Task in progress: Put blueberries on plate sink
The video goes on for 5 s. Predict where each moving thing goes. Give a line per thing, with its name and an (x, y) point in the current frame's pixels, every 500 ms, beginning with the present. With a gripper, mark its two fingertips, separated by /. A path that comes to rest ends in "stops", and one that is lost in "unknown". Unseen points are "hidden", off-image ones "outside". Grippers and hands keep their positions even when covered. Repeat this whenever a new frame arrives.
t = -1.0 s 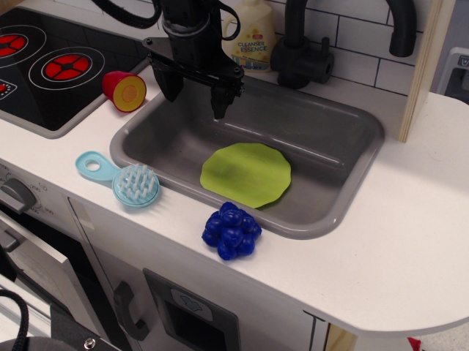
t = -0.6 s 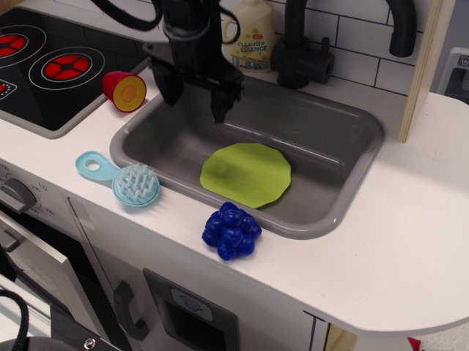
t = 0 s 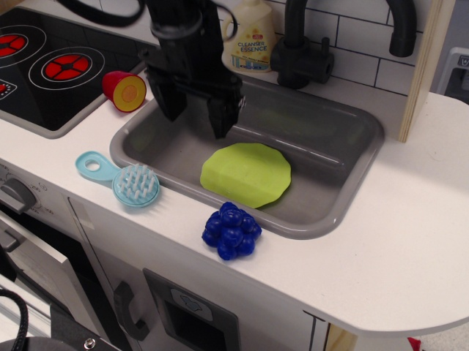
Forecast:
blue toy blueberries: (232, 231) (232, 231) (232, 231) (232, 231) (232, 231) (236, 239) (239, 238) (238, 192) (237, 146) (235, 145) (232, 155)
black robot gripper: (172, 121)/(220, 138) (195, 136)/(244, 161) (219, 193)/(267, 231) (220, 204)/(266, 245) (206, 208)/(251, 249) (213, 227)/(258, 269) (218, 232)/(259, 270) (217, 190)/(260, 219) (215, 148)/(261, 169) (215, 145)/(257, 164) (211, 150)/(255, 169)

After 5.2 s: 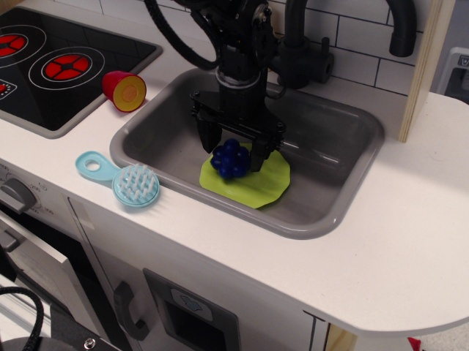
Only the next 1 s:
black robot gripper: (209, 152)/(254, 171) (208, 128)/(257, 144) (207, 113)/(259, 128)

